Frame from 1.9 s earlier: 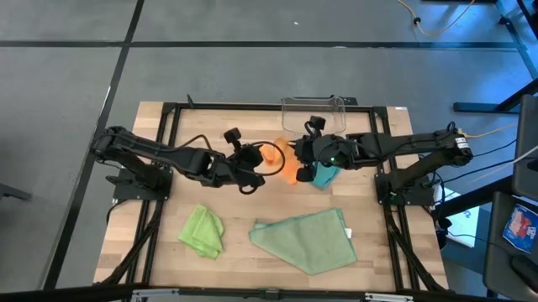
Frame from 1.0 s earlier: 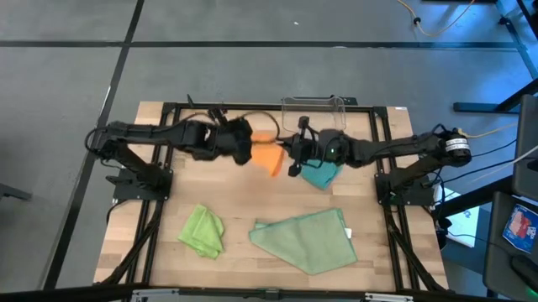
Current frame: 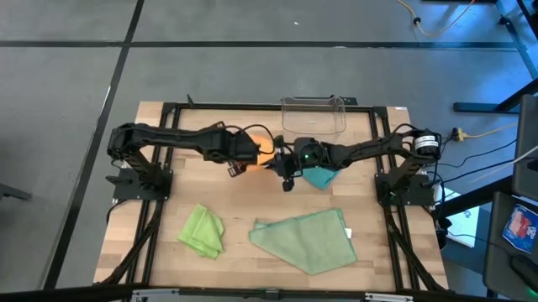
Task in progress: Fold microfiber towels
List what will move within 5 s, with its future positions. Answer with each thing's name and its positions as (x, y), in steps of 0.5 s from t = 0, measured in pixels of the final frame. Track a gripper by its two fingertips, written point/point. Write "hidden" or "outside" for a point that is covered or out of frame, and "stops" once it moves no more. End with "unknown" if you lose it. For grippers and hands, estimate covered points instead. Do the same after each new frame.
orange microfiber towel: (260, 152) (257, 145) (261, 174) (257, 200) (252, 194) (249, 186) (252, 168) (258, 162) (261, 168) (261, 171) (259, 173)
robot's left gripper: (231, 146)/(231, 146) (233, 119)/(233, 119) (233, 150)/(233, 150) (228, 175)/(228, 175) (218, 173)/(218, 173) (219, 153)/(219, 153) (234, 134)/(234, 134) (234, 142)/(234, 142) (236, 159)/(236, 159) (236, 158)/(238, 160) (228, 158)/(232, 165)
robot's right gripper: (260, 165)/(260, 165) (256, 136)/(256, 136) (265, 167)/(265, 167) (255, 199)/(255, 199) (249, 202)/(249, 202) (256, 179)/(256, 178) (264, 152)/(264, 152) (272, 152)/(272, 152) (271, 179)/(271, 179) (265, 192)/(265, 189) (265, 195)/(264, 184)

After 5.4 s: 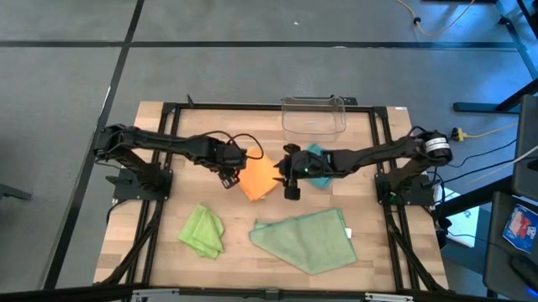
orange microfiber towel: (259, 174) (258, 174) (257, 175) (255, 175) (255, 175) (255, 175) (257, 171) (267, 170) (288, 174) (310, 178) (317, 171)
robot's left gripper: (224, 162)/(228, 169) (223, 166)/(229, 173) (224, 168)/(230, 175) (232, 167)/(238, 174) stops
robot's right gripper: (273, 178)/(274, 167) (272, 169)/(276, 161) (266, 170)/(271, 163) (266, 172)/(271, 164) (268, 169)/(274, 164) (262, 174)/(266, 169) (260, 173)/(261, 172) (286, 152)/(286, 152) (314, 161)/(314, 161) (320, 166)/(320, 166) (326, 154)/(326, 154)

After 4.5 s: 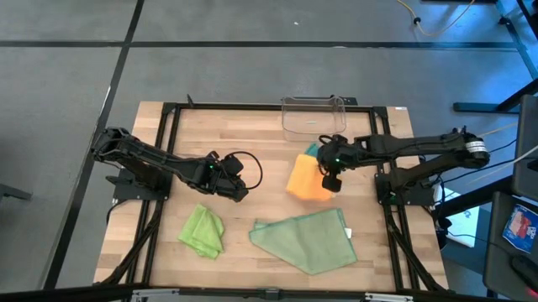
orange microfiber towel: (310, 178) (317, 171) (321, 167) stops
robot's left gripper: (234, 168)/(240, 175) (236, 165)/(242, 172) (235, 161)/(242, 168) (235, 161)/(242, 168) (235, 161)/(242, 168) (236, 161)/(242, 168) (236, 162)/(242, 168) (246, 182)/(251, 189) (265, 200)/(268, 208) stops
robot's right gripper: (320, 166)/(320, 166) (326, 154)/(326, 154) (331, 154)/(331, 153) (335, 153)/(341, 146) (315, 164)/(320, 157) (310, 160)/(316, 153) (305, 179)/(305, 169) (311, 208)/(309, 198) (339, 218)/(340, 209) (339, 216)/(345, 210) (333, 218)/(339, 213)

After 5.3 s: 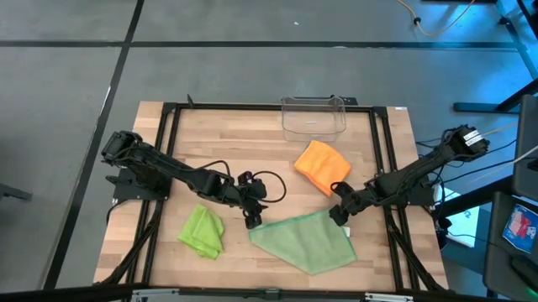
pale green microfiber towel: (308, 240) (307, 239) (296, 231) (291, 214) (295, 192) (299, 178) (304, 172) (308, 177) (307, 191) (282, 218) (278, 227)
robot's left gripper: (266, 198)/(268, 207) (266, 196)/(268, 205) (266, 194)/(268, 202) (266, 193)/(268, 202) (270, 189)/(273, 198) (278, 188)/(280, 198) (278, 187)/(280, 196) (277, 187)/(280, 197) (272, 180)/(275, 189) (269, 180)/(272, 189) (267, 180)/(270, 189)
robot's right gripper: (331, 215)/(336, 211) (333, 210)/(333, 209) (312, 197)/(312, 197) (305, 182)/(305, 181) (311, 163)/(311, 163) (308, 151)/(308, 150) (310, 146)/(310, 146) (326, 145)/(326, 145) (304, 188)/(304, 188) (277, 232)/(277, 232) (287, 217)/(287, 217)

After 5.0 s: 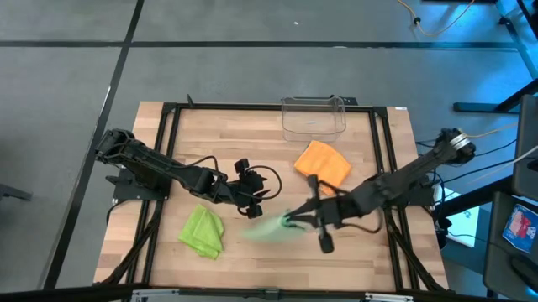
pale green microfiber towel: (277, 228) (293, 206) (293, 196) (292, 186) (292, 181) (292, 181) (295, 186) (297, 197) (284, 197) (275, 195) (271, 193)
robot's left gripper: (267, 180)/(270, 189) (267, 180)/(270, 189) (268, 191)/(270, 201) (273, 203)/(274, 212) (270, 203)/(271, 211) (269, 205)/(270, 213) (269, 208)/(269, 208) (270, 197)/(270, 197) (250, 181)/(250, 181) (236, 167)/(236, 167) (226, 155)/(231, 161)
robot's right gripper: (285, 219)/(285, 219) (310, 165)/(310, 165) (311, 155)/(311, 155) (309, 145)/(309, 145) (310, 145)/(310, 145) (310, 145)/(310, 145) (310, 148)/(311, 148) (322, 175)/(322, 175) (307, 202)/(307, 202) (307, 199)/(307, 197) (306, 194)/(307, 188)

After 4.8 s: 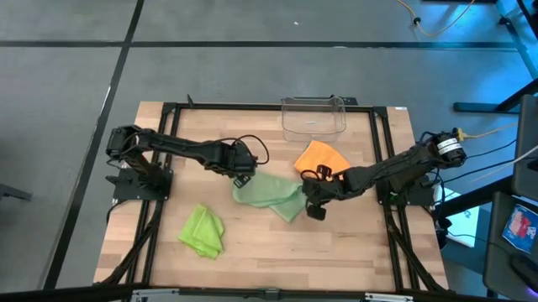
pale green microfiber towel: (272, 194) (270, 192) (269, 192) (269, 192) (269, 192) (269, 192) (269, 192) (276, 189) (276, 175) (274, 166) (275, 165)
robot's left gripper: (230, 162)/(234, 166) (216, 151)/(223, 158) (199, 160)/(204, 168) (200, 159)/(206, 167) (205, 159)/(211, 166) (206, 159)/(212, 166) (208, 159)/(215, 166) (209, 159)/(215, 167) (209, 159)/(215, 167) (213, 160)/(219, 167) (216, 160)/(223, 167)
robot's right gripper: (306, 196)/(307, 191) (308, 192)/(309, 185) (285, 198)/(284, 190) (270, 204)/(269, 191) (263, 208)/(261, 194) (259, 207)/(256, 194) (256, 201)/(255, 195) (255, 183)/(255, 182) (264, 149)/(264, 149) (277, 144)/(278, 139) (273, 154)/(275, 147)

